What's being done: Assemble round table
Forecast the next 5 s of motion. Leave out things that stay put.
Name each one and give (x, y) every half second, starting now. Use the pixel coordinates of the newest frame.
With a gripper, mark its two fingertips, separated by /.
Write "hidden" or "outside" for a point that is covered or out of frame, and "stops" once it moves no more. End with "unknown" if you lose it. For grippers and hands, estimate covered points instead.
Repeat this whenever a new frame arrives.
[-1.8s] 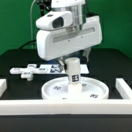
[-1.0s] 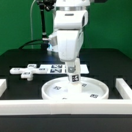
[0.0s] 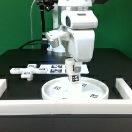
white cylindrical table leg: (73, 71) (73, 71) (74, 71) (74, 71) (75, 72) (78, 72) (80, 72) (82, 72) (84, 72) stops
white round tabletop: (75, 91) (75, 91) (75, 91) (75, 91) (75, 91) (78, 91) (81, 91) (83, 91) (85, 91) stops
gripper: (76, 71)/(70, 63) (74, 70)/(71, 65) (72, 70)/(75, 65) (70, 70)/(78, 65) (67, 69)/(80, 67) (71, 69)/(85, 68) (74, 68)/(86, 69) (77, 68)/(86, 70) (83, 67)/(85, 71) (85, 66)/(87, 71) (82, 67)/(92, 70)

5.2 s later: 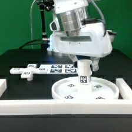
white cylindrical table leg: (85, 72) (85, 72) (85, 72) (85, 72) (85, 72) (85, 72) (85, 72) (85, 73) (88, 72) (88, 72) (87, 72)
gripper: (79, 67)/(93, 70) (77, 68)/(99, 67) (75, 70)/(98, 66) (81, 71)/(98, 66) (84, 71)/(94, 65) (90, 73)/(89, 67) (91, 73)/(84, 67) (88, 73)/(84, 68) (87, 73)/(86, 69) (87, 72)/(93, 69) (80, 72)/(92, 69)

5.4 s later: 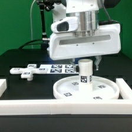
gripper: (79, 72)/(93, 70) (79, 71)/(93, 71) (81, 71)/(92, 72) (82, 70)/(91, 73) (81, 70)/(101, 71) (78, 72)/(100, 70) (80, 73)/(99, 69) (84, 73)/(95, 68) (89, 74)/(90, 68) (89, 73)/(88, 69) (87, 73)/(88, 69)

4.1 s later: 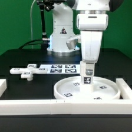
gripper: (90, 74)/(89, 68) (89, 73)/(88, 69) (86, 73)/(89, 69) (84, 73)/(93, 69) (81, 72)/(94, 70) (80, 72)/(94, 71) (79, 71)/(92, 72) (81, 71)/(91, 73) (84, 70)/(88, 73) (86, 70)/(86, 74) (89, 70)/(84, 74)

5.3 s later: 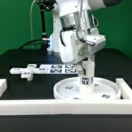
gripper: (91, 69)/(84, 75) (78, 61)/(78, 65) (75, 60)/(74, 64) (65, 58)/(72, 59) (55, 57)/(61, 57) (50, 58)/(66, 57) (47, 59)/(67, 57) (40, 61)/(59, 56) (38, 61)/(54, 56) (23, 61)/(39, 57) (21, 62)/(37, 58)

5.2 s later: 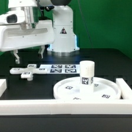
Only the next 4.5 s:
gripper: (20, 63)/(37, 59) (27, 66)/(43, 61) (24, 67)/(40, 61) (21, 68)/(36, 62) (20, 69)/(35, 63) (21, 70)/(35, 65) (21, 72)/(36, 66) (21, 72)/(36, 66) (22, 74)/(36, 68) (24, 73)/(34, 69)

